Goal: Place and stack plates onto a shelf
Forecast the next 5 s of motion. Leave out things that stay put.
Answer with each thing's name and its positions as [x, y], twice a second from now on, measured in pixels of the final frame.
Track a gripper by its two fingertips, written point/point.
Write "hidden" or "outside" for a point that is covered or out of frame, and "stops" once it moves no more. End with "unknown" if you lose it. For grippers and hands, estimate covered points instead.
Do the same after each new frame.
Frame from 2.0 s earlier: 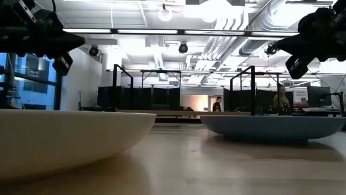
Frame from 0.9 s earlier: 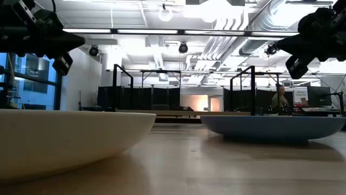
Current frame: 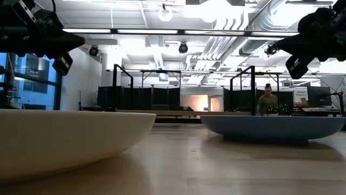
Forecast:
blue plate: [273, 128] [273, 128] [273, 128] [273, 128] [273, 128] [273, 126] [273, 125] [228, 77] [206, 70] [212, 85] [211, 94]
robot's right gripper: [278, 46]/[278, 46] [278, 46]/[278, 46] [270, 34]/[270, 34] outside [278, 59]/[288, 70] [293, 105]/[311, 111] [305, 129]/[312, 130] [262, 80]/[262, 80] [234, 77]/[234, 77] [236, 99]/[236, 99] [232, 101]/[232, 101]

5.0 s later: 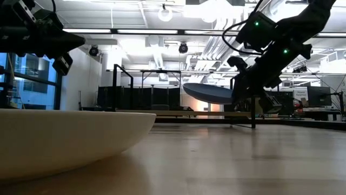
blue plate: [211, 94] [212, 98] [212, 101] [212, 105] stops
robot's left gripper: [85, 42]/[85, 42] [85, 42]/[85, 42] [85, 42]/[85, 42] [85, 42]/[85, 42] [85, 42]/[85, 42] [86, 41]/[86, 41] [90, 41]/[90, 41] [102, 17]/[101, 11] [87, 64]/[78, 54] [31, 93]/[41, 84] [28, 96]/[44, 88]
robot's right gripper: [232, 101]/[232, 101] [232, 101]/[234, 103] [233, 93]/[238, 100] [231, 61]/[237, 71] [222, 4]/[221, 17] [237, 11]/[237, 13] [247, 29]/[247, 29] [242, 26]/[242, 26] [242, 27]/[242, 27] [243, 30]/[243, 30] [245, 35]/[245, 35]

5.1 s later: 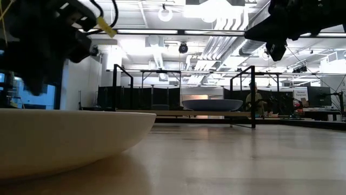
orange plate: hidden hidden hidden hidden [31, 84] [94, 61] [152, 48] [160, 64] [155, 88] [151, 100] [150, 102]
robot's left gripper: [40, 95]/[55, 86] [55, 95]/[69, 85] [14, 114]/[33, 110] [10, 130]/[26, 130] [27, 103]/[28, 103] [100, 14]/[100, 14] [162, 26]/[162, 26] [160, 71]/[160, 71] [158, 89]/[158, 89] [152, 100]/[152, 100] [159, 99]/[159, 100]

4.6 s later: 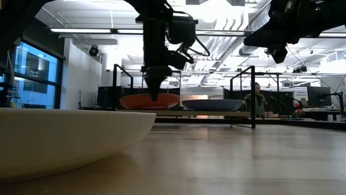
cream plate: [46, 141] [46, 141] [46, 141] [46, 141] [46, 141] [46, 141] [47, 141] [54, 143] [86, 80] [201, 35] [201, 52]
robot's left gripper: [155, 100]/[155, 100] [159, 99]/[159, 100] [159, 99]/[160, 100] [173, 56]/[177, 51] outside [128, 41]/[133, 27] [38, 102]/[44, 93] [28, 130]/[35, 123] [71, 104]/[71, 104] [168, 51]/[168, 51] [158, 62]/[158, 62]
robot's right gripper: [244, 42]/[244, 42] [244, 42]/[244, 42] [244, 42]/[244, 42] [243, 39]/[243, 39] [243, 36]/[243, 36] [243, 35]/[243, 35] [243, 38]/[243, 38] [244, 41]/[244, 41] [244, 40]/[244, 40] [240, 18]/[240, 18] [240, 18]/[240, 18]

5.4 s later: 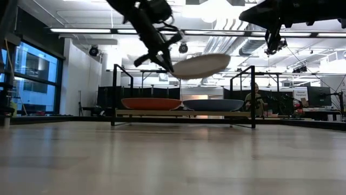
cream plate: [201, 67] [215, 84] [215, 93] [217, 100] stops
robot's left gripper: [173, 72]/[173, 72] [185, 85]/[185, 85] [187, 86]/[188, 85] [187, 83]/[192, 80] [185, 26]/[190, 20] outside [149, 3]/outside [148, 6]/outside stops
robot's right gripper: [240, 17]/[240, 17] [239, 18]/[239, 18] [239, 19]/[239, 19] [239, 21]/[239, 21] [239, 15]/[239, 15] [239, 11]/[239, 11] [243, 5]/[242, 8] outside outside outside outside

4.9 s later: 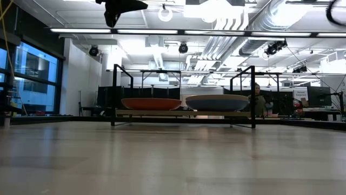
white plate: hidden [223, 21] [166, 59] [154, 75] [150, 87] [148, 97] [148, 101] stops
robot's left gripper: [147, 6]/outside outside outside outside outside outside outside stops
robot's right gripper: outside [255, 62]/[255, 62] [188, 72]/[188, 72] [183, 80]/[183, 80] [176, 90]/[176, 90] [175, 90]/[179, 92] [184, 73]/[191, 78] [216, 24]/[218, 36] outside/[227, 7] [228, 2]/[228, 3] outside

